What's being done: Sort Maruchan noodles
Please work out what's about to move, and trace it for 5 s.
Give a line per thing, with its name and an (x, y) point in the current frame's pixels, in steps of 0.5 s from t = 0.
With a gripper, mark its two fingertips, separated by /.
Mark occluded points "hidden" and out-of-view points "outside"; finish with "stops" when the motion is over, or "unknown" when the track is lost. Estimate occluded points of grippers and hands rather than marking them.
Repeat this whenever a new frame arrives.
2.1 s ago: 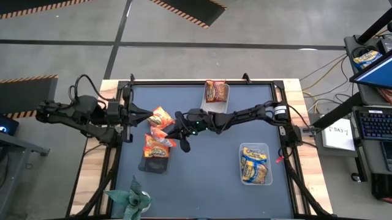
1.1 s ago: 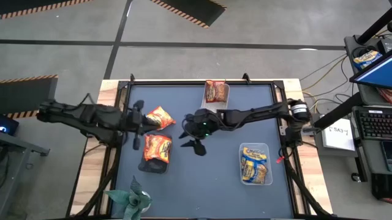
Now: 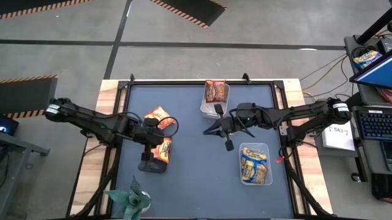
robot's left gripper: (161, 144)/(161, 144) (159, 144)/(159, 144) (157, 148)/(157, 148) (164, 136)/(164, 136) (162, 115)/(162, 115) (159, 111)/(159, 111) (159, 110)/(159, 110) (157, 107)/(159, 112) (155, 108)/(161, 113) (156, 111)/(161, 116) (159, 113)/(161, 115)
robot's right gripper: (204, 133)/(204, 133) (202, 135)/(202, 135) (201, 136)/(201, 136) (204, 136)/(204, 136) (208, 137)/(208, 137) (209, 138)/(209, 138) (217, 131)/(217, 131) (221, 127)/(221, 127) stops

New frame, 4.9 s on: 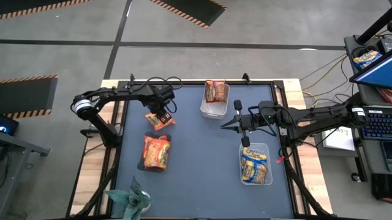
orange Maruchan noodle packet: (160, 119) (165, 117) (165, 117) (166, 119) (179, 128) (178, 127) (178, 127) (178, 127) (178, 127) (179, 125) (180, 124)
robot's left gripper: (158, 113)/(161, 115) (168, 111)/(168, 111) (169, 117)/(169, 117) (172, 120)/(172, 120) (180, 128)/(180, 128) (178, 115)/(178, 123) (177, 114)/(177, 124) (177, 114)/(178, 123) (176, 118)/(177, 125) (177, 120)/(177, 122) (179, 121)/(179, 121)

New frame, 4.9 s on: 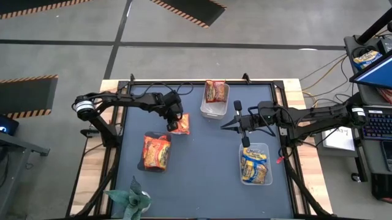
orange Maruchan noodle packet: (179, 123) (184, 130) (180, 142) (158, 149) (157, 150) (156, 153) (155, 155) stops
robot's left gripper: (178, 121)/(178, 121) (184, 124)/(184, 124) (185, 133)/(185, 133) (155, 139)/(155, 139) (152, 136)/(153, 142) (155, 146)/(155, 148) (159, 152)/(159, 152) (168, 144)/(168, 144) (163, 134)/(163, 134) (148, 121)/(148, 121) (151, 125)/(151, 125)
robot's right gripper: (221, 128)/(221, 128) (221, 128)/(221, 128) (221, 128)/(221, 128) (221, 128)/(221, 128) (221, 128)/(221, 128) (221, 128)/(221, 128) (221, 128)/(221, 128) (221, 128)/(221, 128) (232, 136)/(232, 136) (248, 135)/(248, 135) (251, 137)/(251, 137)

